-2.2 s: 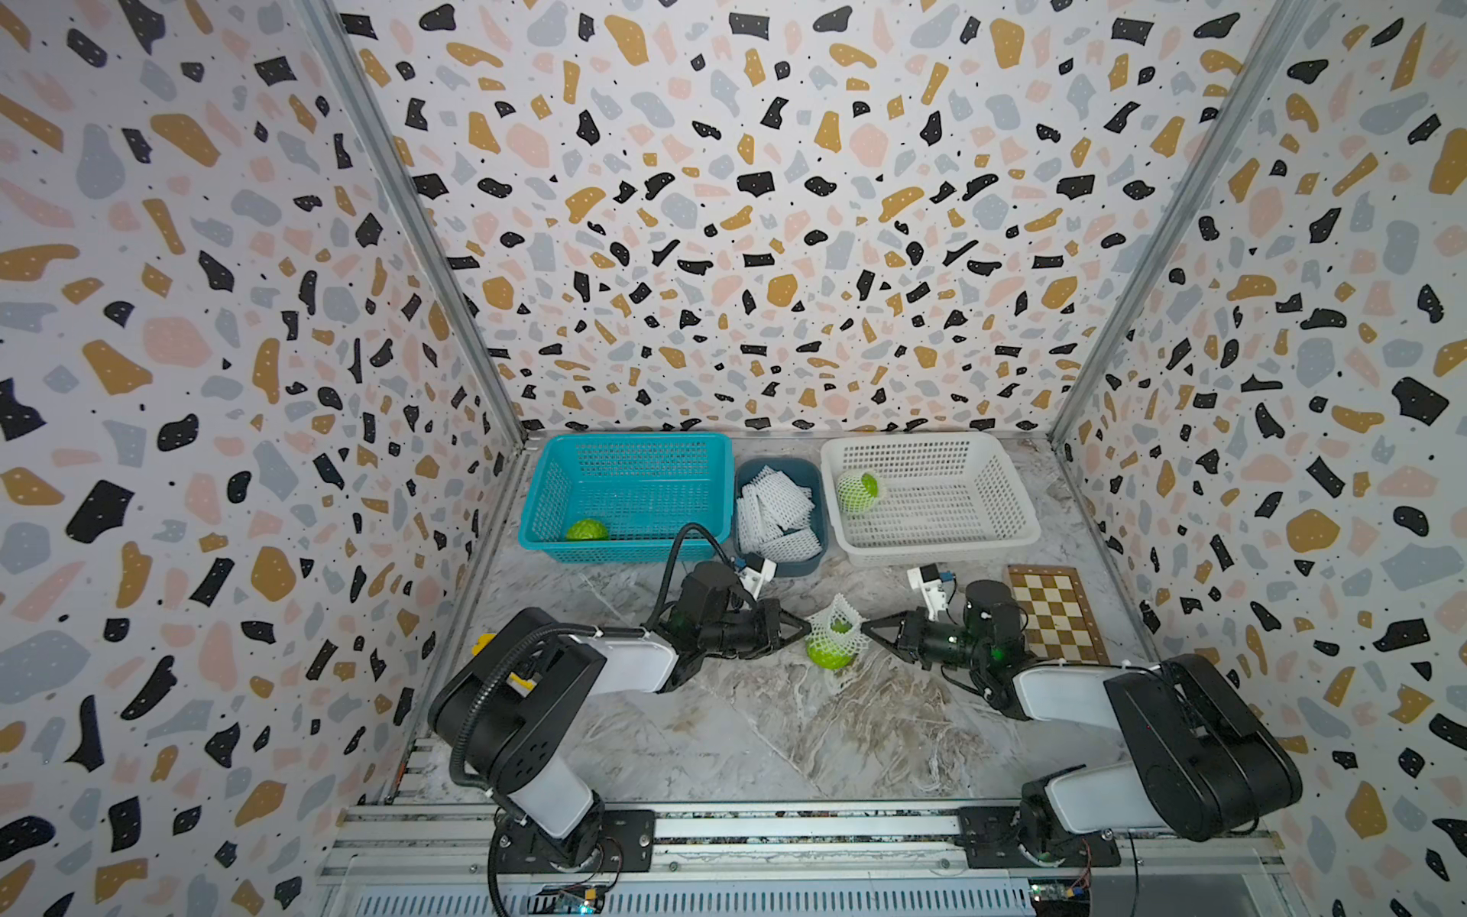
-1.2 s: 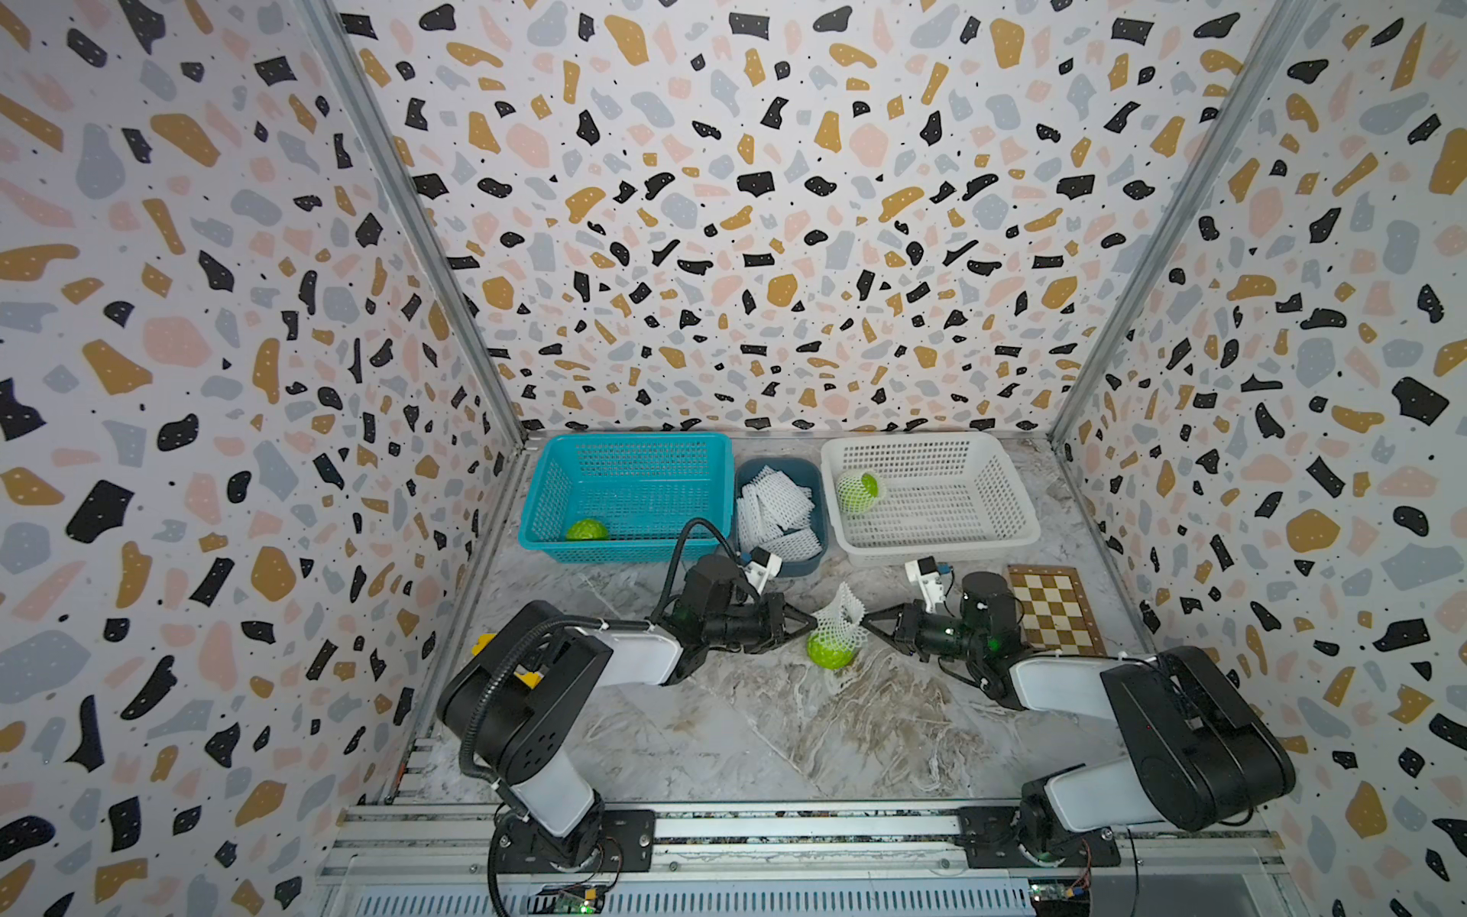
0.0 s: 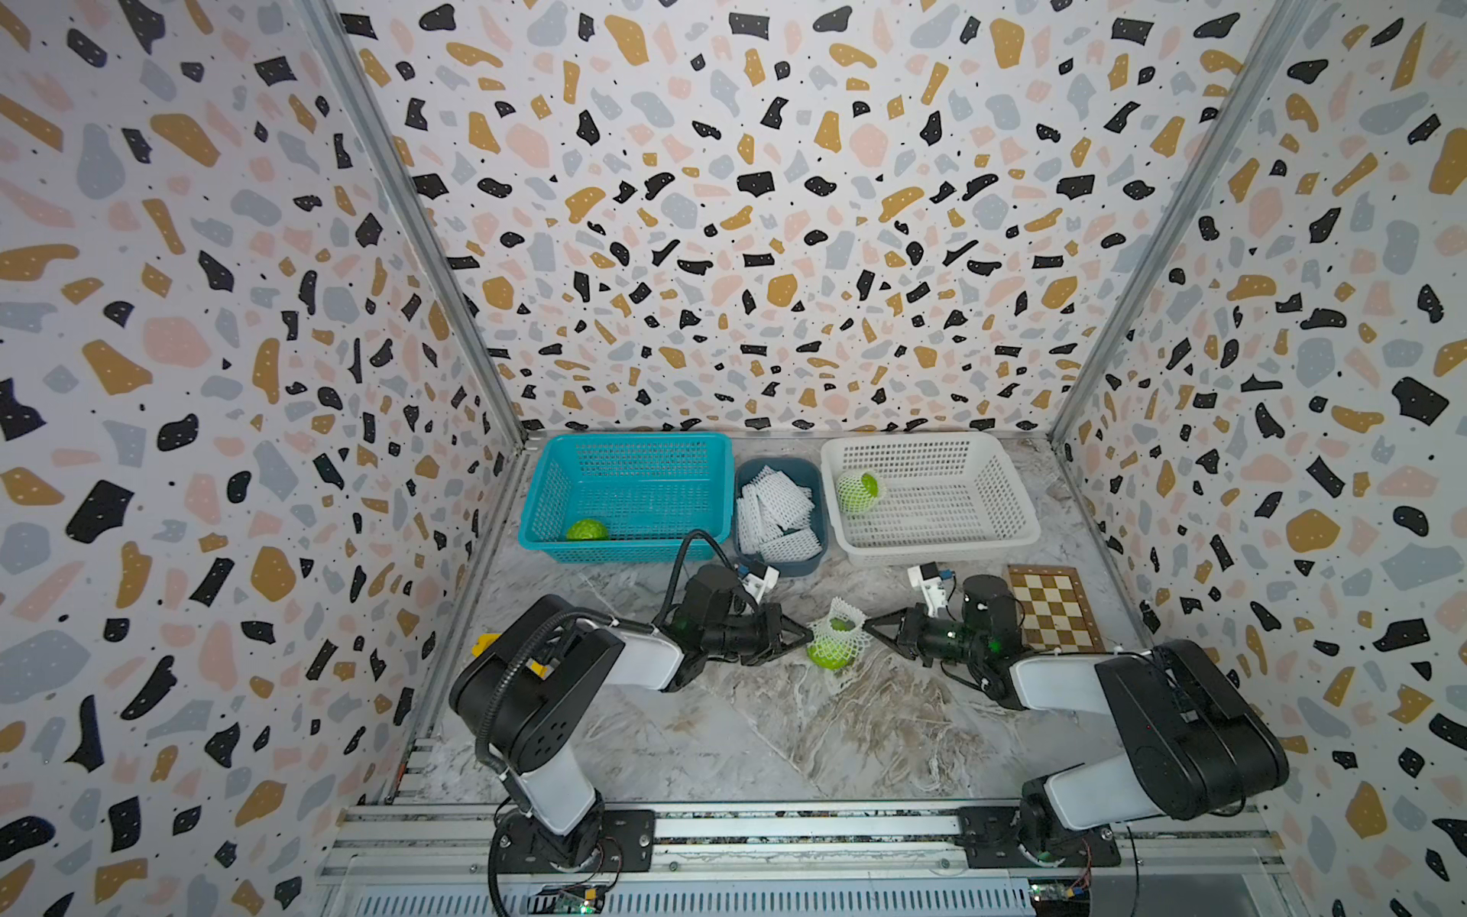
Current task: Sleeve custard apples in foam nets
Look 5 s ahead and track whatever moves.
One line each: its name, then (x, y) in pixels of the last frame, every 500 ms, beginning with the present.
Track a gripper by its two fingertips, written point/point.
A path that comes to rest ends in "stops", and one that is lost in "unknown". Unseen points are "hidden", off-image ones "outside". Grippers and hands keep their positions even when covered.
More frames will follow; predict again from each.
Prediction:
right gripper: (862, 624)/(862, 628) (858, 629)/(858, 634) (862, 630)/(862, 637) (860, 635)/(860, 642) (859, 635)/(862, 644) (859, 633)/(864, 645) (858, 636)/(865, 652) (858, 639)/(866, 659) (856, 633)/(866, 656) (856, 628)/(868, 649) (853, 618)/(866, 638)

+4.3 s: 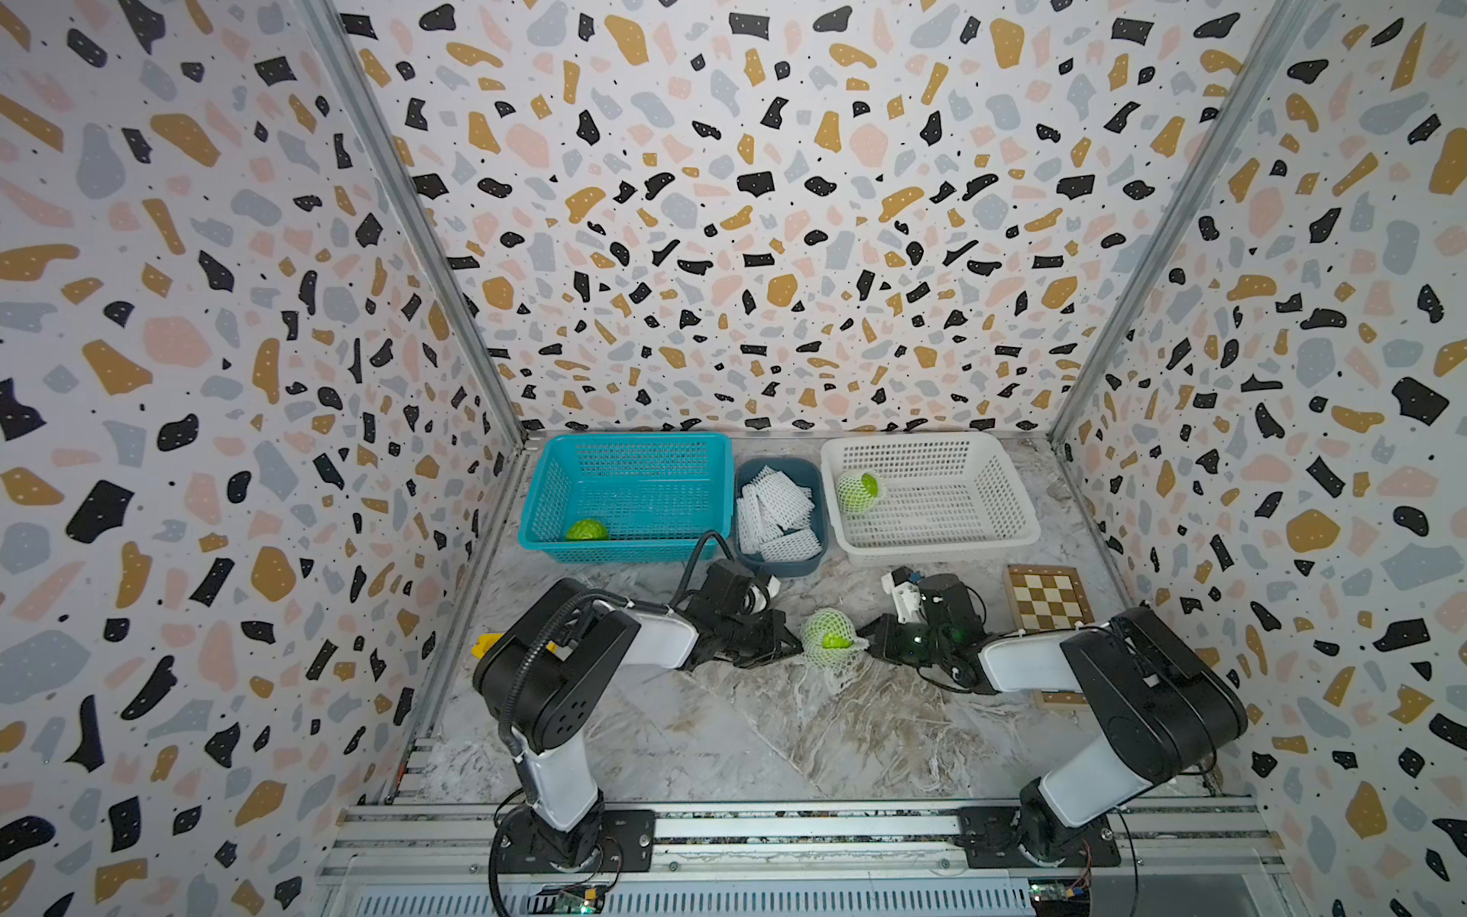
left gripper: (805, 646)/(805, 651) (802, 646)/(802, 651) (808, 642)/(808, 649) (800, 646)/(800, 652) (791, 644)/(791, 652) (783, 654)/(783, 663) stops
right gripper: (855, 630)/(866, 653) (860, 624)/(871, 640) (841, 607)/(857, 636) (813, 606)/(831, 637) (801, 619)/(817, 648) (796, 626)/(810, 654) stops

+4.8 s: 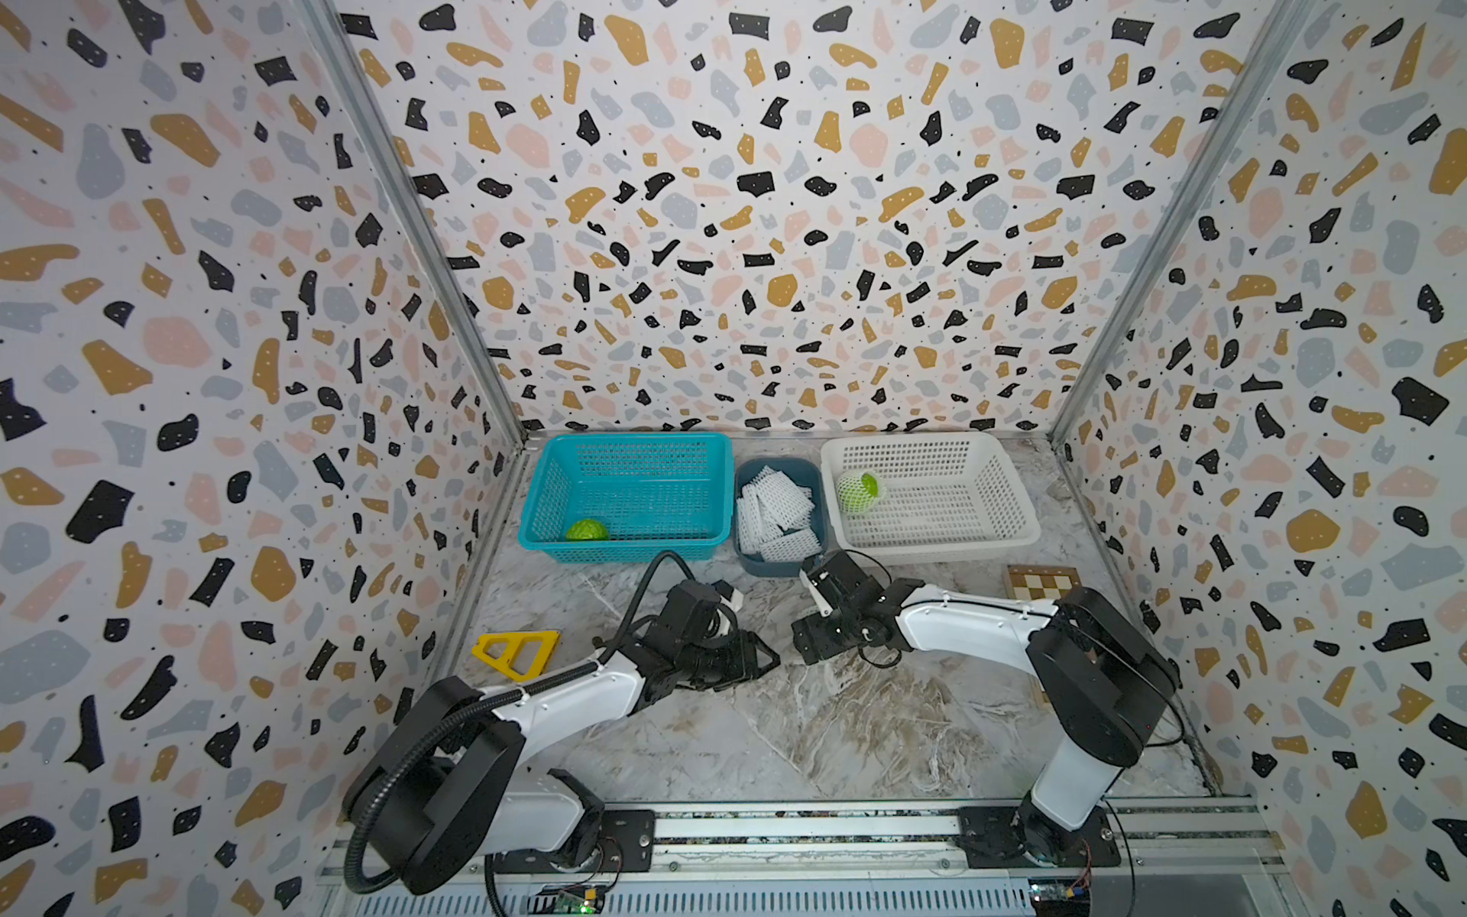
green custard apple: hidden hidden hidden (845, 620) (841, 642) stops
white foam net: hidden hidden hidden (845, 616) (841, 640) stops
left gripper: (779, 656)/(779, 665) (777, 656)/(777, 665) (771, 639)/(770, 649) (771, 618)/(768, 627) (798, 615)/(796, 622) (809, 626)/(809, 633) (819, 632)/(819, 639) (825, 635)/(825, 642) (821, 629)/(821, 636) stops
right gripper: (793, 633)/(809, 663) (793, 641)/(811, 669) (805, 632)/(834, 665) (818, 630)/(859, 668) (811, 665)/(862, 709) stops

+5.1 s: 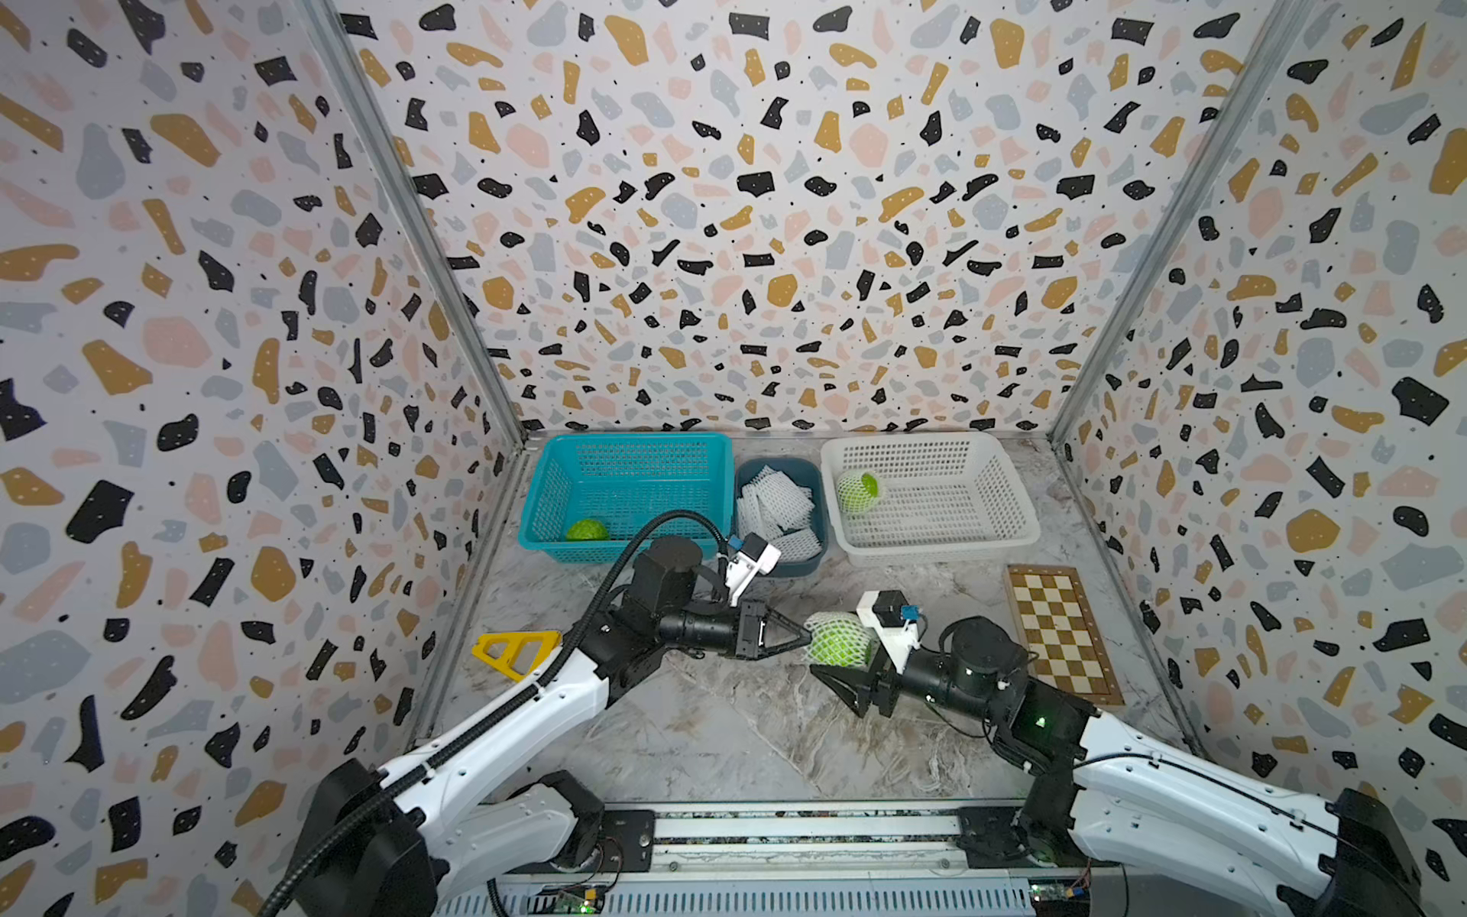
green custard apple: (839, 646) (841, 645) (842, 641) (847, 610) (861, 533) hidden hidden hidden (871, 523) stops
white foam net: (837, 642) (838, 640) (839, 637) (844, 608) (861, 531) hidden hidden hidden (871, 523) stops
left gripper: (811, 635)/(811, 642) (811, 635)/(811, 642) (810, 634)/(809, 641) (800, 629)/(798, 636) (785, 623)/(782, 631) (778, 621)/(776, 630) (781, 623)/(778, 632) (782, 624)/(779, 633) (781, 624)/(779, 633) (775, 616)/(772, 626) (757, 588)/(754, 602)
right gripper: (809, 667)/(860, 715) (811, 665)/(860, 714) (812, 661)/(860, 709) (817, 629)/(862, 676) (831, 544)/(862, 590) (869, 483)/(882, 514) (863, 498)/(874, 524) (855, 509)/(866, 534) (849, 508)/(858, 534) (845, 510)/(855, 539) (839, 523)/(857, 555)

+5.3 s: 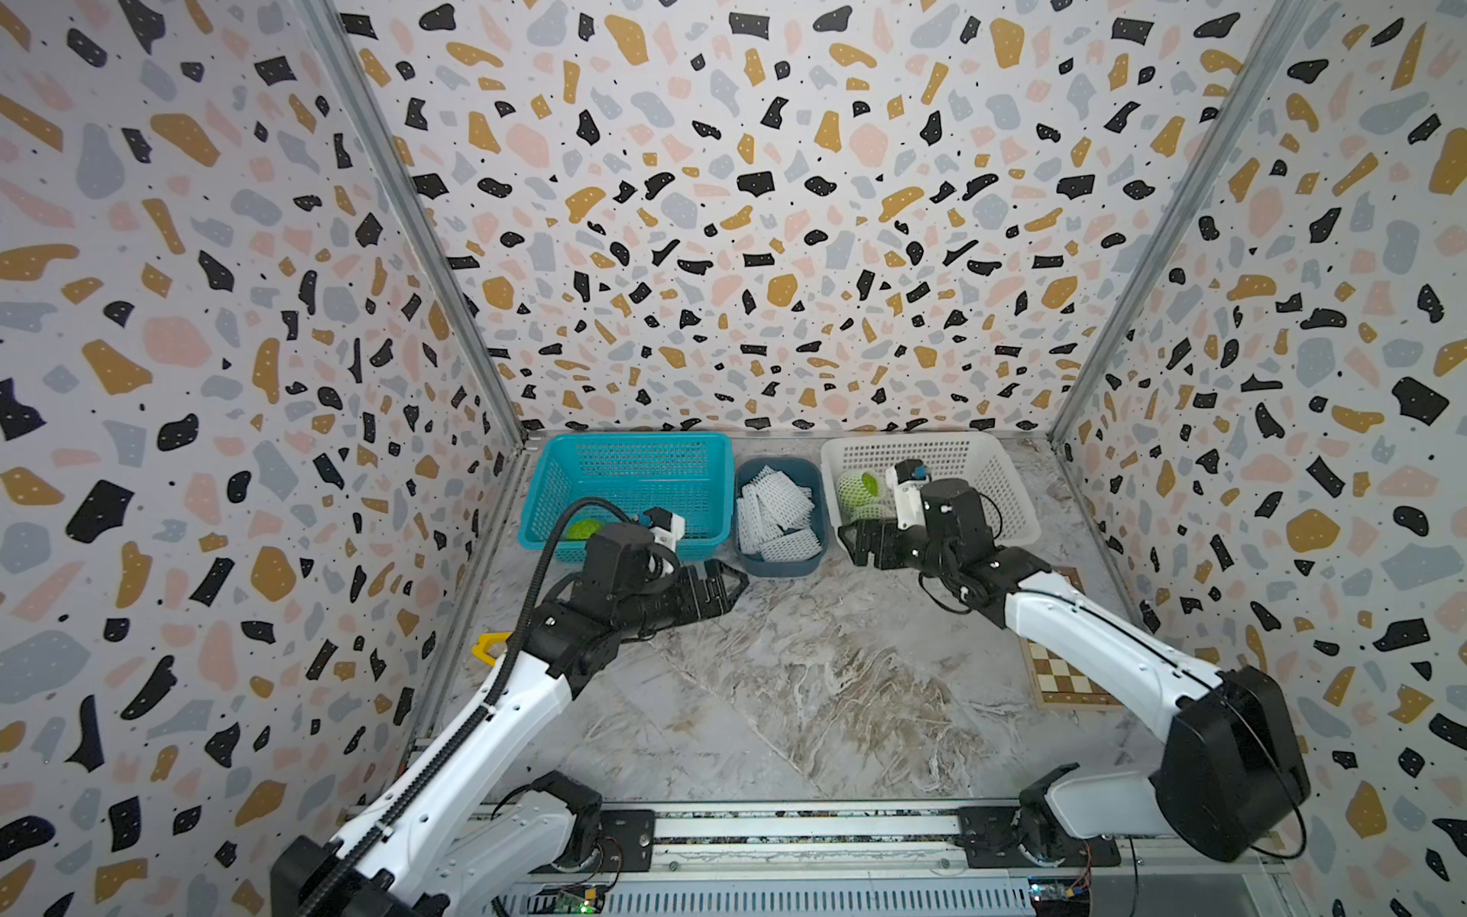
green custard apple: (587, 534) hidden (587, 534) (587, 534) (590, 534) (596, 532) (616, 504) (664, 505) (720, 562) hidden hidden
left gripper: (747, 573)/(745, 589) (682, 515)/(686, 535) (639, 495)/(646, 516) (623, 498)/(629, 519) (619, 511)/(617, 531) (619, 518)/(601, 538) (635, 486)/(613, 510) (678, 488)/(660, 514) (733, 547)/(719, 573) (781, 596)/(767, 620) (825, 626)/(807, 649)
right gripper: (837, 530)/(857, 564) (821, 608)/(850, 646) (819, 633)/(851, 676) (821, 636)/(853, 682) (820, 636)/(852, 682) (818, 635)/(850, 681) (820, 634)/(852, 678) (830, 619)/(864, 665) (842, 618)/(881, 669) (857, 625)/(894, 678) (876, 628)/(905, 681)

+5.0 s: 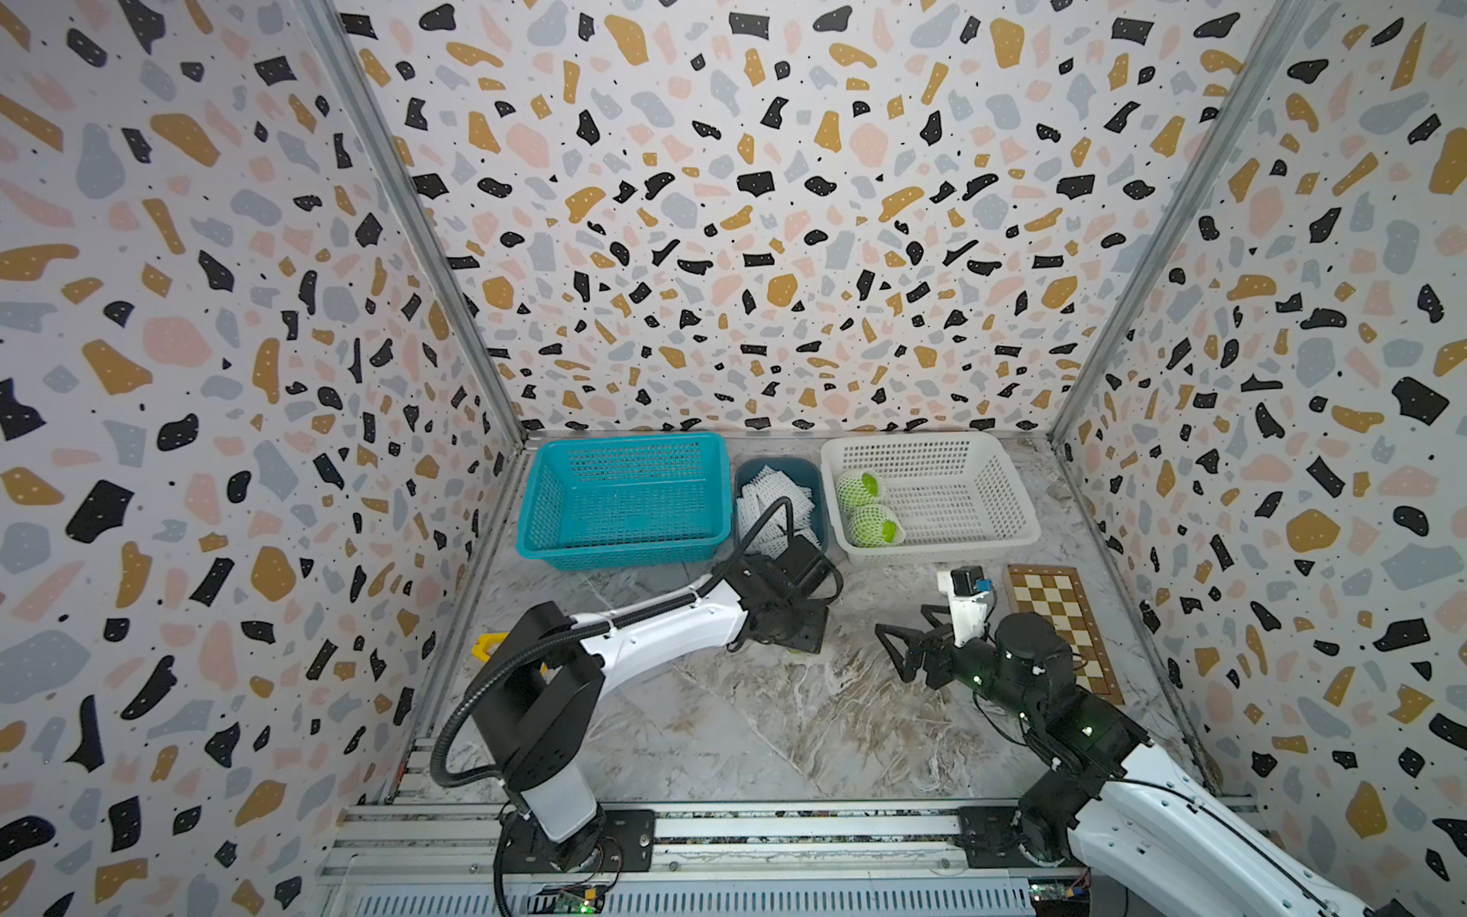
left gripper: (825, 626)/(807, 649) (830, 649)/(789, 650) (834, 660)/(793, 656) (811, 649)/(782, 653) (756, 649)/(749, 682) (727, 649)/(722, 681) stops
right gripper: (876, 628)/(905, 681) (888, 621)/(915, 674) (892, 619)/(919, 672) (880, 607)/(905, 654) (834, 569)/(859, 605) (782, 527)/(802, 555) (769, 519)/(785, 543) (766, 514)/(778, 536) (770, 502)/(780, 525) (777, 493)/(785, 516) (786, 495)/(791, 516)

